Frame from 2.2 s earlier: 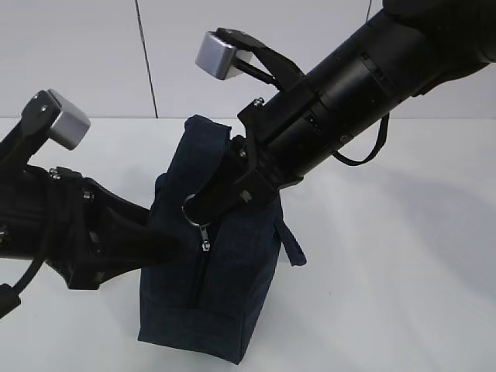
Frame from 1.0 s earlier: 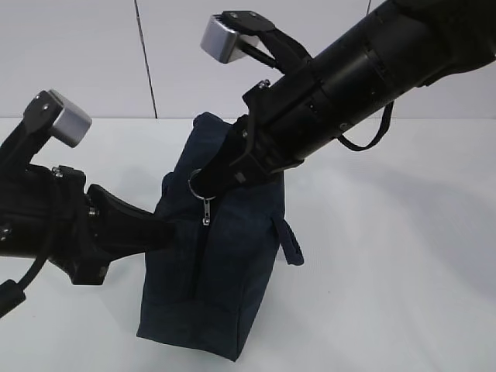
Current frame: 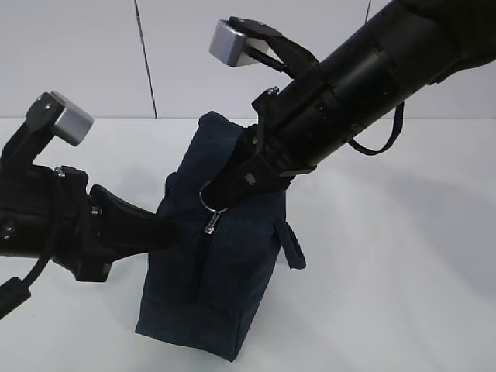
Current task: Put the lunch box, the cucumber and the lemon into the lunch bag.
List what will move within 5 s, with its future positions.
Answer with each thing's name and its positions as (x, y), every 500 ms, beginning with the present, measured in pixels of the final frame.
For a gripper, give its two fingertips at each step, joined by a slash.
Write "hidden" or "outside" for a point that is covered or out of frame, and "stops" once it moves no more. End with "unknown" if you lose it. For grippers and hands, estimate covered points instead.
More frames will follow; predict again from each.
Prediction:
navy blue lunch bag: (215, 236) (218, 234) (218, 230) (219, 234) (218, 234) (218, 233) (219, 231) (219, 230) (219, 227) (221, 223) (223, 217)
robot's left gripper: (171, 233)/(172, 234) (173, 233)/(174, 234) (175, 230)/(176, 231) (173, 233)/(179, 239) (173, 242)/(184, 254) (176, 255)/(179, 259) (178, 257)/(178, 258) (178, 255)/(179, 255) (181, 249)/(181, 249) (185, 236)/(185, 237) (192, 231)/(192, 231)
robot's right gripper: (214, 193)/(215, 192) (215, 179)/(216, 178) (218, 163)/(219, 162) (214, 183)/(215, 182) (215, 181)/(215, 180) (215, 180)/(216, 179) (216, 170)/(217, 169) (212, 176)/(213, 175) (206, 168)/(206, 168) (203, 154)/(204, 153) (201, 151)/(202, 150)

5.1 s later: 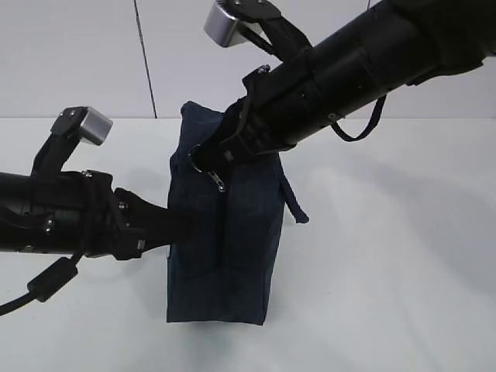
navy blue lunch bag: (223, 215) (222, 212) (222, 208) (225, 214) (226, 214) (226, 213) (226, 214) (224, 211) (222, 214) (217, 211) (207, 203)
robot's left gripper: (192, 228)/(193, 228) (192, 226)/(193, 226) (192, 222)/(193, 222) (191, 227)/(192, 227) (191, 227)/(192, 228) (191, 227)/(192, 227) (191, 227)/(192, 227) (191, 226)/(192, 226) (189, 227)/(190, 227) (185, 225)/(185, 226) (160, 214)/(161, 214)
robot's right gripper: (203, 156)/(204, 155) (207, 146)/(208, 145) (206, 133)/(207, 133) (219, 178)/(220, 177) (232, 173)/(233, 172) (229, 170)/(230, 169) (228, 177)/(228, 176) (213, 146)/(214, 145) (206, 173)/(206, 172) (202, 154)/(203, 153) (185, 158)/(186, 157)

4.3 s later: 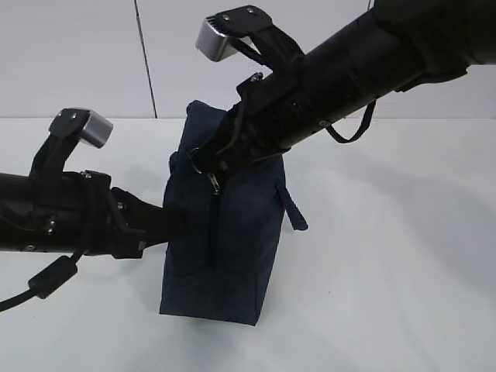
navy blue lunch bag: (221, 214) (211, 206) (201, 198) (195, 194) (191, 191) (191, 191) (191, 188) (192, 183) (199, 179) (202, 174) (204, 169)
robot's left gripper: (186, 226)/(186, 226) (170, 220)/(171, 220) (149, 204)/(150, 204) (135, 190)/(137, 191) (123, 185)/(126, 185) (122, 184)/(126, 185) (120, 184)/(126, 186) (125, 194)/(131, 196) (139, 189)/(141, 189) (150, 188)/(151, 188) (163, 195)/(164, 195)
robot's right gripper: (202, 161)/(203, 160) (193, 151)/(194, 150) (169, 141)/(170, 141) (153, 133)/(154, 132) (151, 116)/(152, 115) (153, 109)/(154, 108) (147, 92)/(148, 91) (145, 98)/(146, 97) (147, 106)/(148, 106) (158, 90)/(160, 90) (172, 78)/(174, 78)

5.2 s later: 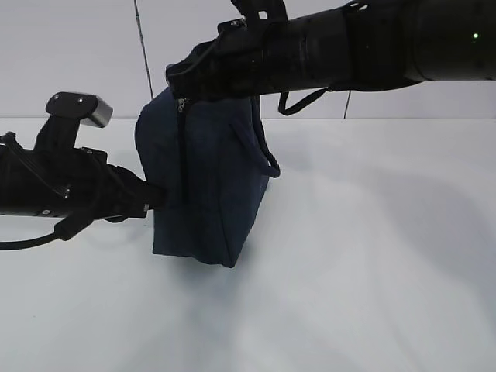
navy blue lunch bag: (205, 167) (205, 167) (204, 167) (202, 178) (210, 199) (214, 207) (204, 197) (202, 194) (198, 190) (192, 188) (182, 187)
robot's left gripper: (164, 196)/(165, 196) (169, 198)/(170, 198) (169, 202)/(170, 203) (169, 226)/(170, 226) (199, 257)/(200, 258) (208, 266)/(209, 267) (185, 251)/(185, 251) (179, 248)/(180, 249) (177, 248)/(178, 248) (158, 251)/(159, 251) (133, 237)/(134, 238)
robot's right gripper: (177, 75)/(179, 75) (186, 70)/(187, 69) (187, 69)/(188, 69) (190, 68)/(192, 67) (194, 65)/(196, 65) (186, 77)/(188, 77) (171, 86)/(172, 85) (175, 69)/(176, 69) (181, 65)/(182, 65) (185, 66)/(186, 66) (189, 63)/(190, 63)

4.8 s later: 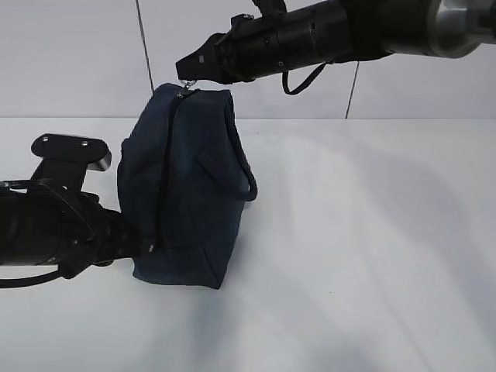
navy blue lunch bag: (184, 187) (179, 187) (175, 188) (172, 189) (169, 190) stops
robot's left gripper: (138, 240)/(139, 241) (127, 226)/(128, 226) (121, 235)/(122, 235) (112, 229)/(113, 229) (109, 227)/(110, 227) (108, 230)/(109, 230) (108, 232)/(111, 232) (99, 225)/(142, 233) (20, 133)/(71, 130) outside/(22, 2) (40, 46)/(74, 24)
robot's right gripper: (189, 67)/(190, 67) (200, 64)/(200, 64) (211, 60)/(212, 60) (218, 77)/(219, 77) (231, 89)/(232, 90) (228, 78)/(229, 79) (227, 79)/(228, 79) (228, 80)/(229, 81) stops

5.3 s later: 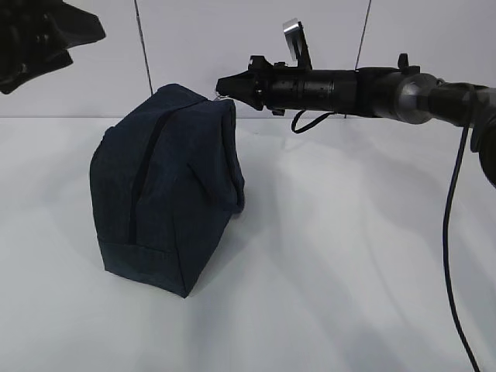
navy blue lunch bag: (165, 189) (164, 189) (164, 189) (164, 189) (164, 189) (163, 189) (162, 190) (158, 191) (154, 190) (153, 184) (150, 177)
robot's left gripper: (72, 50)/(98, 28) (115, 42)/(136, 30) (128, 64)/(148, 56) (151, 82)/(169, 75) (155, 88)/(173, 81) (162, 91)/(179, 86) (175, 103)/(181, 101) (174, 105)/(176, 104) (173, 102)/(175, 102) (174, 96)/(176, 97) (175, 86)/(176, 86)
robot's right gripper: (227, 83)/(227, 84) (226, 83)/(227, 83) (226, 83)/(226, 83) (225, 90)/(225, 90) (224, 92)/(224, 92) (223, 92)/(224, 92) (223, 92)/(223, 92) (220, 92)/(220, 93) (223, 92)/(223, 93) (227, 105)/(228, 105) (230, 115)/(231, 115)

